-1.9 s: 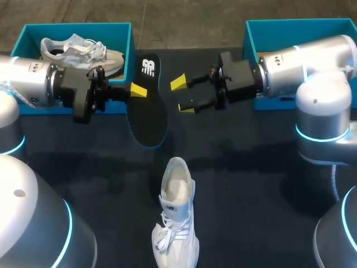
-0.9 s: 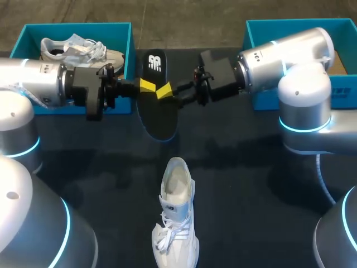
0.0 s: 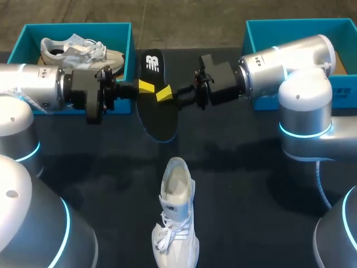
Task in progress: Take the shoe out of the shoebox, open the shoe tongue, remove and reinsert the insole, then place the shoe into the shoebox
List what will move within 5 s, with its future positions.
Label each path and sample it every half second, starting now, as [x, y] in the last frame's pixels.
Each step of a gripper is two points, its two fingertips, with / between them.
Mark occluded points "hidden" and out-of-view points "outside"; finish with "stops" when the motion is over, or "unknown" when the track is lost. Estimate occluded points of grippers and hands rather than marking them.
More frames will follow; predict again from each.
black insole: [156, 98] [157, 99] [158, 99] [158, 99] [159, 101] [163, 103] [170, 107] [174, 108] [187, 112] [189, 114] [187, 118]
robot's left gripper: [153, 90]/[153, 91] [154, 91]/[154, 93] [155, 91]/[155, 93] [155, 92]/[155, 93] [155, 93]/[155, 94] [155, 91]/[155, 102] [137, 105]/[130, 131] [132, 103]/[124, 130] [133, 121]/[117, 150] [134, 125]/[115, 155] [138, 138]/[123, 168]
robot's right gripper: [157, 99]/[159, 106] [157, 102]/[158, 106] [157, 102]/[158, 106] [158, 103]/[160, 106] [160, 105]/[160, 106] [162, 106]/[162, 107] [171, 113]/[171, 113] [174, 113]/[175, 114] [189, 120]/[190, 120] [193, 125]/[193, 125] [189, 131]/[189, 131]

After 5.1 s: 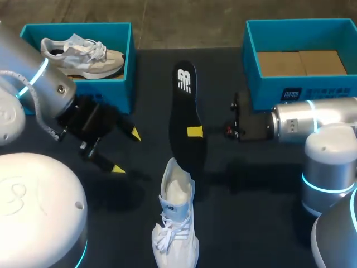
black insole: [187, 119] [183, 122] [180, 125] [177, 129] [174, 134] [172, 138] [171, 141] [173, 147] [173, 152] [172, 148] [171, 145]
robot's left gripper: [137, 142]/[123, 171] [137, 147]/[124, 175] [135, 158]/[123, 184] [141, 163]/[129, 189] [141, 164]/[129, 189] [142, 173]/[131, 198] stops
robot's right gripper: [188, 132]/[188, 132] [183, 136]/[183, 135] [180, 144]/[180, 144] [177, 150]/[177, 150] [174, 150]/[174, 150] [171, 152]/[171, 152] [170, 154]/[170, 153] [171, 159]/[171, 158] [172, 164]/[172, 164] [170, 160]/[170, 160] [170, 157]/[170, 157]

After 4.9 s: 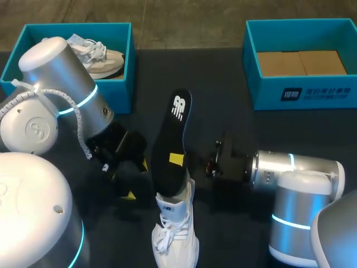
black insole: [171, 145] [172, 143] [174, 142] [175, 141] [175, 141] [176, 142] [176, 144] [177, 145] [178, 151] [178, 157] [177, 162]
robot's right gripper: [170, 158]/[170, 157] [171, 156]/[171, 156] [173, 154]/[173, 154] [175, 154]/[175, 154] [174, 156]/[175, 156] [175, 155]/[175, 154] [177, 155]/[177, 155] [177, 159]/[178, 159] [178, 164]/[178, 164] [178, 170]/[178, 170] [177, 177]/[177, 176]

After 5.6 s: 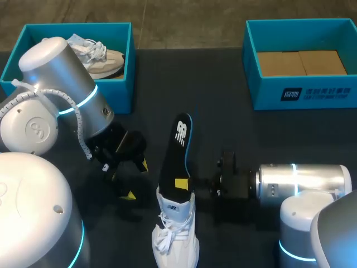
black insole: [176, 169] [177, 172] [176, 174] [175, 173] [173, 172] [173, 170] [174, 170] [174, 170] [175, 169] [177, 172] [178, 181]
robot's right gripper: [175, 184]/[176, 184] [177, 187]/[177, 187] [177, 189]/[177, 189] [175, 187]/[175, 187] [175, 186]/[175, 186] [174, 185]/[174, 184] [173, 183]/[174, 181] [171, 178]/[172, 175] [167, 170]/[167, 168] [169, 172]/[169, 172] [171, 182]/[171, 182]

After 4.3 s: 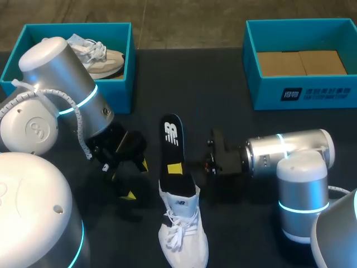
black insole: [176, 169] [178, 178] [178, 182] [178, 184] [177, 185] [177, 185] [177, 186] [178, 192] [178, 194] [178, 195] [178, 197]
robot's right gripper: [168, 170]/[168, 169] [171, 179]/[171, 179] [171, 189]/[171, 188] [169, 189]/[170, 188] [169, 186]/[170, 184] [169, 181]/[170, 179] [169, 178]/[169, 177] [171, 187]/[171, 187] [169, 190]/[170, 188] [167, 182]/[168, 180] [170, 179]/[170, 179]

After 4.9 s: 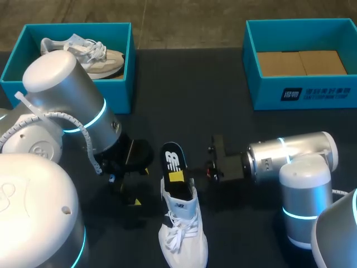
black insole: [178, 195] [179, 202] [179, 203] [178, 202] [179, 208] [179, 212] stops
robot's right gripper: [170, 178]/[170, 178] [172, 188]/[172, 187] [169, 189]/[170, 187] [168, 178]/[169, 177] [170, 185]/[170, 185] [168, 190]/[169, 190] [167, 183]/[169, 182] [171, 179]/[171, 179] [169, 190]/[170, 190] [165, 189]/[167, 188] [169, 182]/[170, 181]

